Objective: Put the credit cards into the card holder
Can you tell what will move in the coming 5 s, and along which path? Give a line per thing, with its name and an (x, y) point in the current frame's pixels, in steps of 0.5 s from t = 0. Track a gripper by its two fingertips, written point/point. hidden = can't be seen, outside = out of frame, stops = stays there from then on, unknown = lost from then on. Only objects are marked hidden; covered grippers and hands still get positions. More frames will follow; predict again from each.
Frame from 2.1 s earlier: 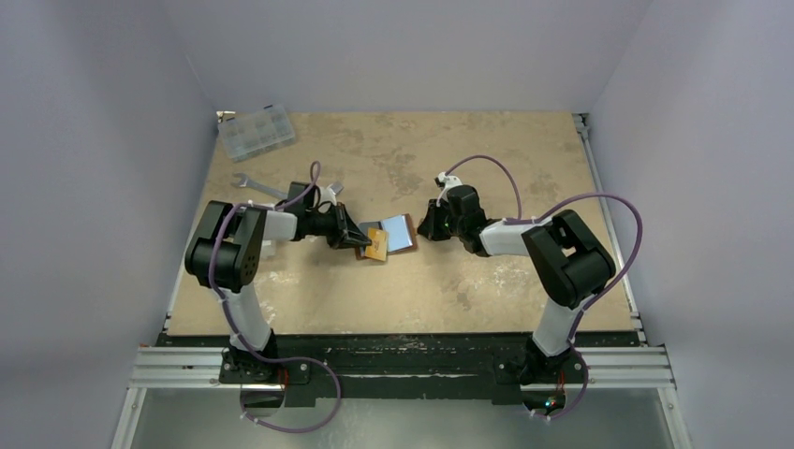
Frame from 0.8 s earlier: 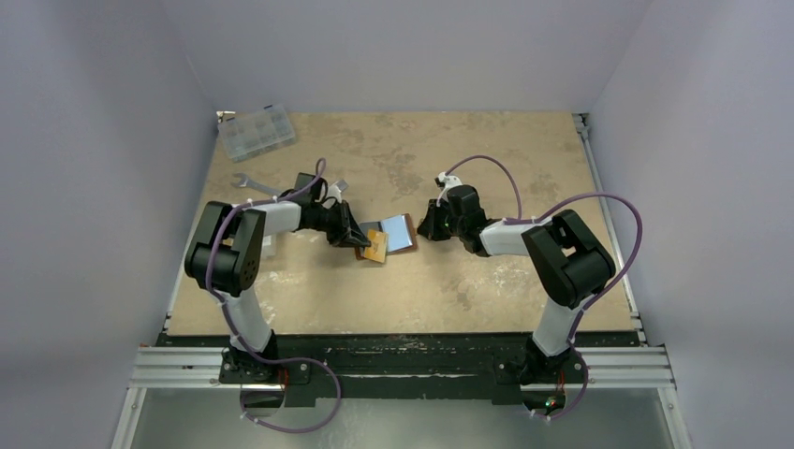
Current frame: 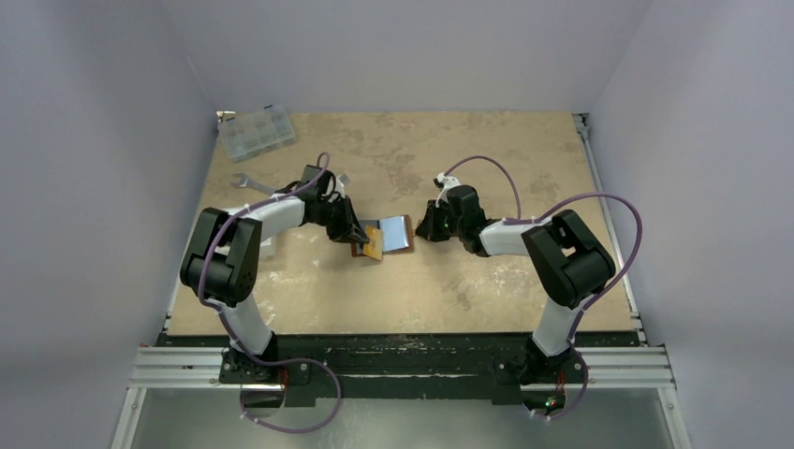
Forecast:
robot's right gripper: (418, 230)/(419, 230) (417, 231)/(418, 231) (417, 231)/(418, 231) (417, 231)/(418, 231) (415, 231)/(420, 231) (403, 226)/(424, 224) (406, 222)/(428, 220) (400, 231)/(418, 229) (410, 232)/(415, 232) (410, 232)/(413, 231) (398, 231)/(421, 227)

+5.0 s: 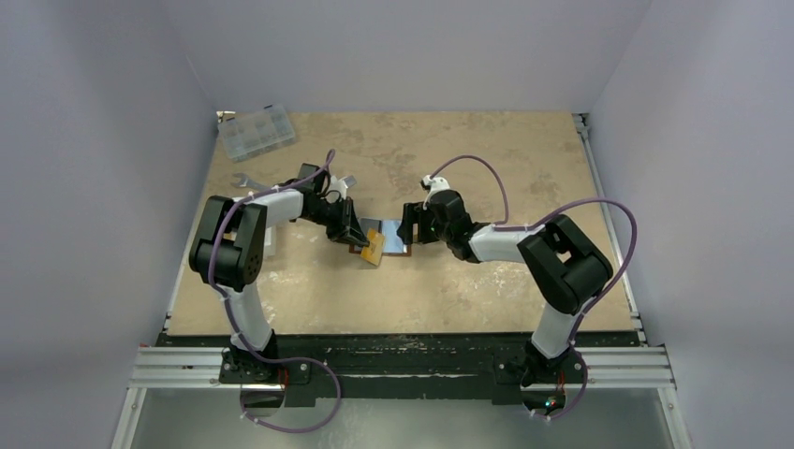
gold credit card: (372, 247) (373, 245) (378, 240) (381, 233) (381, 232) (380, 233) (382, 236) stops
robot's left gripper: (368, 243)/(369, 243) (369, 242)/(370, 241) (373, 237)/(374, 236) (376, 229)/(377, 228) (376, 230)/(377, 230) (374, 232)/(374, 231) (377, 237)/(381, 234) (370, 236)/(385, 230) (383, 244)/(400, 241) (377, 238)/(397, 237) (382, 241)/(384, 241)

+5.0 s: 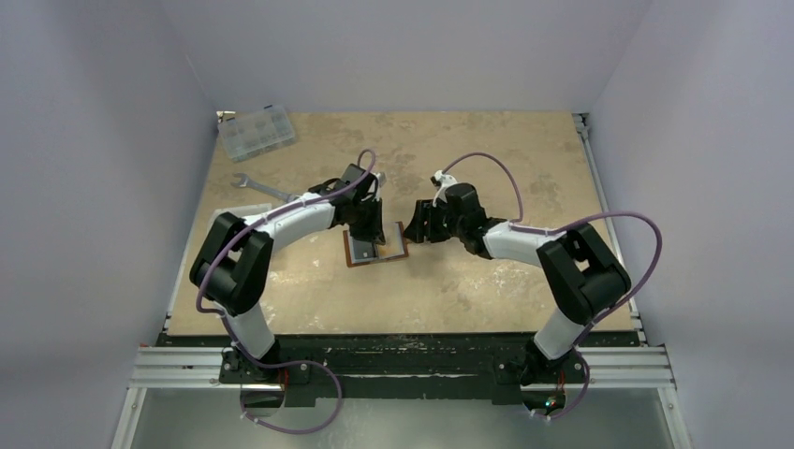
robot's left gripper: (383, 241)/(384, 241) (376, 245)/(378, 245) (378, 244)/(379, 244) (379, 246)/(380, 246) (379, 246)/(380, 246) (379, 246)/(380, 246) (379, 246)/(380, 246) (378, 247)/(381, 247) (360, 237)/(368, 235) (330, 227)/(342, 225) (343, 256)/(354, 252)
robot's right gripper: (405, 233)/(420, 231) (399, 233)/(405, 232) (397, 241)/(404, 240) (397, 242)/(405, 241) (396, 241)/(404, 240) (396, 242)/(402, 241) (394, 246)/(401, 244) (388, 246)/(394, 244) (373, 239)/(380, 237) (351, 247)/(363, 243) (372, 248)/(380, 246)

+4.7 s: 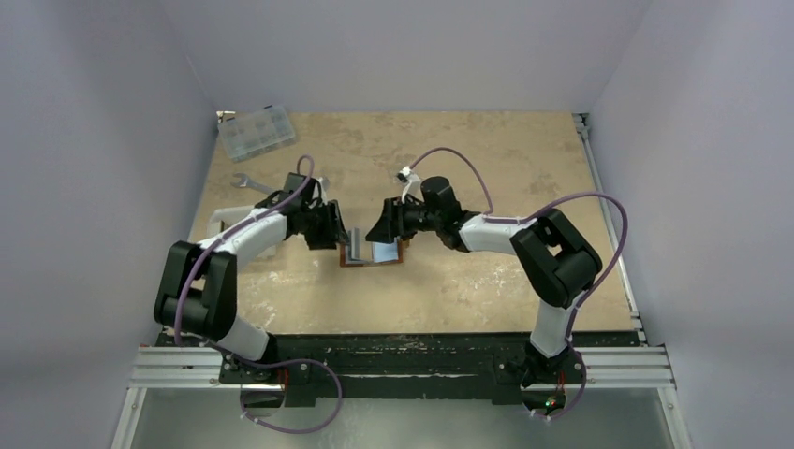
brown card holder with clear sleeves: (372, 247) (378, 245) (384, 244) stops
white plastic tray: (246, 232) (246, 232) (246, 232) (246, 232) (246, 232) (246, 232) (246, 232) (246, 232) (243, 232) (237, 228) (224, 230)
robot's left gripper: (337, 245)/(350, 241) (350, 252)/(356, 249) (333, 238)/(352, 233) (216, 226)/(250, 206) (205, 238)/(239, 228) (198, 240)/(228, 233) (204, 240)/(222, 236) (205, 241)/(225, 236) (209, 245)/(230, 241) (213, 241)/(217, 240) (212, 237)/(214, 236)
robot's right gripper: (366, 238)/(379, 234) (374, 250)/(381, 248) (384, 241)/(392, 239) stops

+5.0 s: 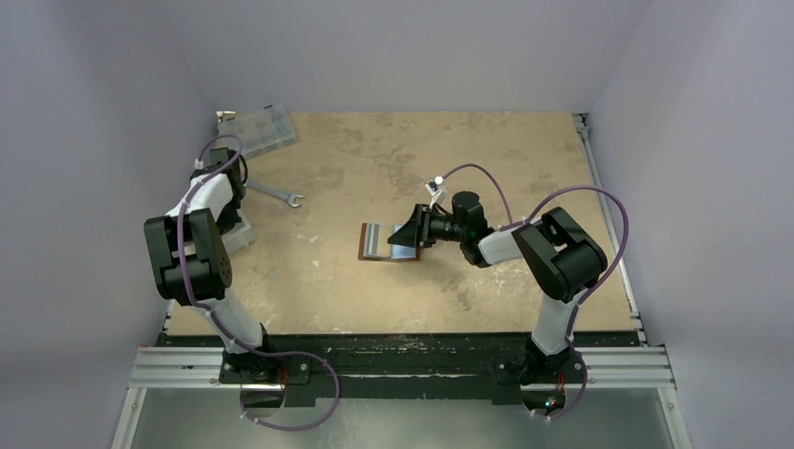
gold credit card with black stripe: hidden hidden hidden hidden (401, 203) (402, 205) (406, 210) (408, 225) (407, 242) (408, 250) (410, 252)
robot's left gripper: (213, 237)/(214, 237) (211, 232)/(212, 231) (219, 215)/(220, 214) (322, 166)/(323, 166) (388, 203)/(388, 204) (390, 207)/(390, 208) (396, 215)/(396, 215) (366, 219)/(375, 216) (371, 243)/(375, 242) stops
robot's right gripper: (388, 239)/(394, 239) (388, 240)/(394, 240) (388, 241)/(394, 241) (390, 234)/(399, 231) (403, 217)/(405, 215) (415, 218)/(416, 216) (414, 214)/(414, 213) (412, 218)/(412, 218) (409, 246)/(409, 246) (410, 248)/(410, 248) (414, 252)/(415, 252)

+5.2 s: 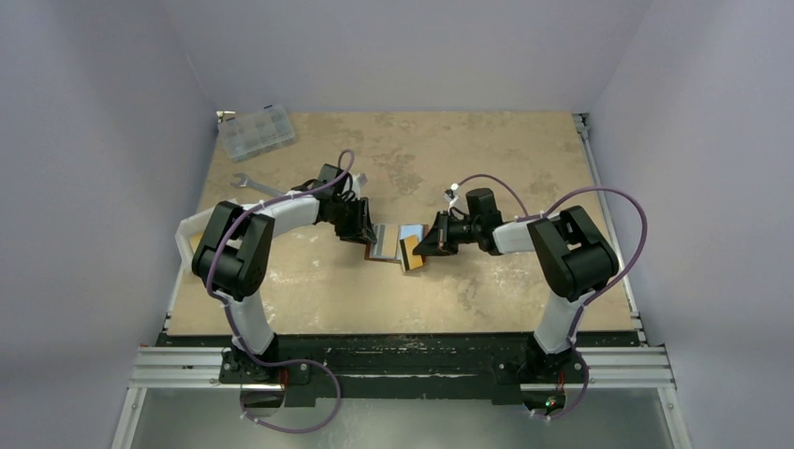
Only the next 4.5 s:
gold credit card with black stripe: (412, 253) (411, 251) (411, 254) (405, 245) (403, 240) stops
robot's right gripper: (414, 251)/(414, 251) (413, 248)/(414, 248) (414, 253)/(414, 253) (408, 242)/(408, 242) (406, 237)/(406, 237) (407, 236)/(407, 236) (398, 237)/(398, 237) (394, 236)/(395, 237) (395, 235)/(404, 237) (384, 240)/(401, 237)

